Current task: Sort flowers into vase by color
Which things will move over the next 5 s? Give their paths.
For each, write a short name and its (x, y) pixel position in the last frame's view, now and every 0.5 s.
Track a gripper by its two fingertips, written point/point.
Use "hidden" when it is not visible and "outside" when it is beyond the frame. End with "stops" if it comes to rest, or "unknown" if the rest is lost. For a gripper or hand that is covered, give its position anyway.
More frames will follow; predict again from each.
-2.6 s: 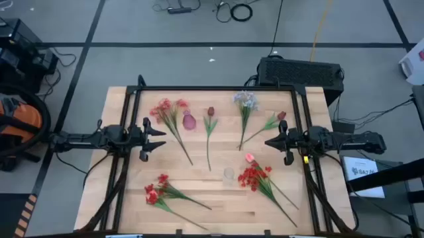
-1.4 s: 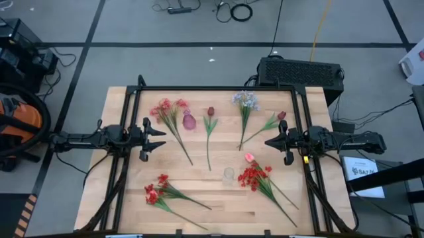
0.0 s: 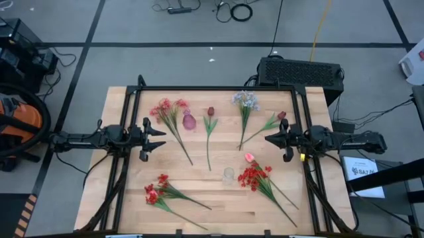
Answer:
dark purple tulip: (267, 126) (267, 126) (267, 126) (267, 126) (267, 126) (267, 126) (267, 126) (267, 126) (267, 125) (265, 116) (257, 108)
robot's right gripper: (265, 137)/(265, 137) (261, 134)/(261, 134) (252, 124)/(252, 124) (255, 124)/(255, 124) (269, 125)/(269, 125) (267, 128)/(269, 129) (264, 126)/(269, 130) (267, 124)/(271, 127) (267, 126)/(268, 126) (266, 115)/(267, 115) (258, 106)/(258, 106)

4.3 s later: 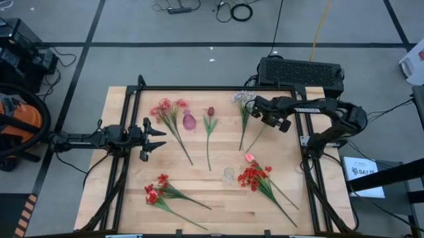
dark purple tulip: (266, 123) (263, 106) (249, 111) (247, 126) (253, 134) (260, 143) (250, 149) (240, 155) (234, 160) (231, 162) (229, 164)
robot's right gripper: (267, 122)/(267, 122) (263, 105)/(263, 105) (249, 111)/(249, 111) (247, 127)/(247, 127) (258, 134)/(258, 134) (253, 147)/(253, 147) (243, 153)/(243, 153) (235, 158)/(235, 158) (229, 164)/(229, 163) (229, 167)/(229, 167) (229, 167)/(229, 166)

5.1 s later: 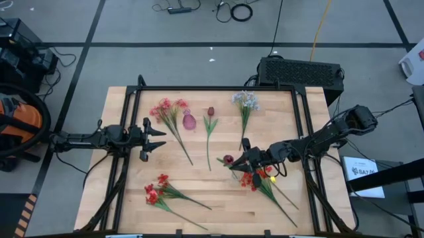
dark purple tulip: (229, 165) (230, 160) (229, 155) stops
robot's left gripper: (166, 134)/(166, 143) (166, 134)/(166, 143) (166, 134)/(166, 143) (166, 134)/(166, 143) (166, 134)/(166, 143) (165, 135)/(164, 141) (164, 125)/(165, 130) (172, 128)/(176, 131) (169, 139)/(175, 137) (174, 145)/(181, 143) (175, 141)/(181, 139)
robot's right gripper: (229, 168)/(229, 166) (234, 168)/(233, 163) (248, 163)/(248, 158) (263, 156)/(263, 156) (268, 156)/(268, 156) (267, 154)/(267, 154) (266, 149)/(266, 149) (269, 133)/(269, 133) (271, 127)/(271, 127) stops

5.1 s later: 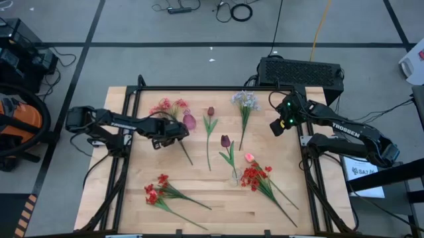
pink flower bunch: (171, 120) (170, 120) (167, 122) (164, 123) (164, 123) (164, 123) (165, 122) (161, 114) (161, 96) (169, 79) (159, 64)
robot's left gripper: (175, 141)/(181, 138) (169, 143)/(175, 141) (161, 147)/(168, 146) (158, 145)/(166, 145) (155, 138)/(163, 137) (156, 139)/(164, 139) (161, 140)/(161, 140) (163, 130)/(164, 130) (159, 117)/(159, 117) (164, 98)/(164, 98) (166, 82)/(166, 82)
robot's right gripper: (271, 127)/(271, 127) (270, 127)/(270, 127) (270, 127)/(270, 127) (270, 127)/(270, 127) (270, 127)/(270, 127) (270, 127)/(270, 127) (270, 126)/(270, 126) (270, 126)/(270, 126) (270, 126)/(270, 126) (266, 120)/(266, 120) (267, 119)/(267, 119)

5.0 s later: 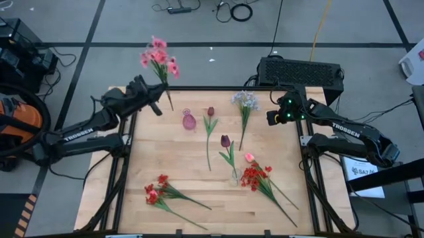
pink flower bunch: (160, 64) (160, 63) (170, 67) (171, 77) (183, 86) (186, 88) (188, 90) stops
robot's left gripper: (167, 83)/(167, 83) (176, 81)/(176, 81) (181, 86)/(181, 86) (180, 93)/(180, 93) (188, 103)/(188, 103) (190, 105)/(190, 107) (189, 102)/(190, 106) (186, 99)/(187, 105) (177, 100)/(179, 106) (168, 101)/(171, 106) (161, 115)/(165, 118)
robot's right gripper: (267, 119)/(267, 119) (267, 119)/(267, 119) (267, 119)/(267, 119) (267, 119)/(267, 119) (267, 119)/(267, 119) (267, 119)/(267, 119) (267, 119)/(267, 119) (267, 119)/(267, 119) (268, 118)/(268, 118) (268, 118)/(268, 118) (265, 109)/(265, 109)

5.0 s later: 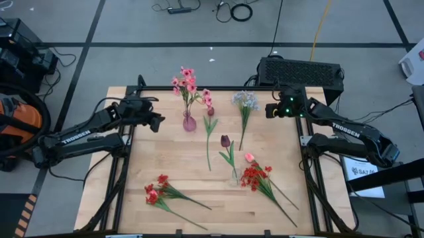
robot's right gripper: (265, 109)/(265, 109) (264, 108)/(264, 108) (267, 118)/(267, 118) (269, 133)/(269, 133) (271, 158)/(274, 157) (275, 184)/(279, 181) (278, 202)/(282, 198) (268, 198)/(271, 193) (266, 196)/(269, 193) (267, 195)/(268, 195) (272, 185)/(272, 184)

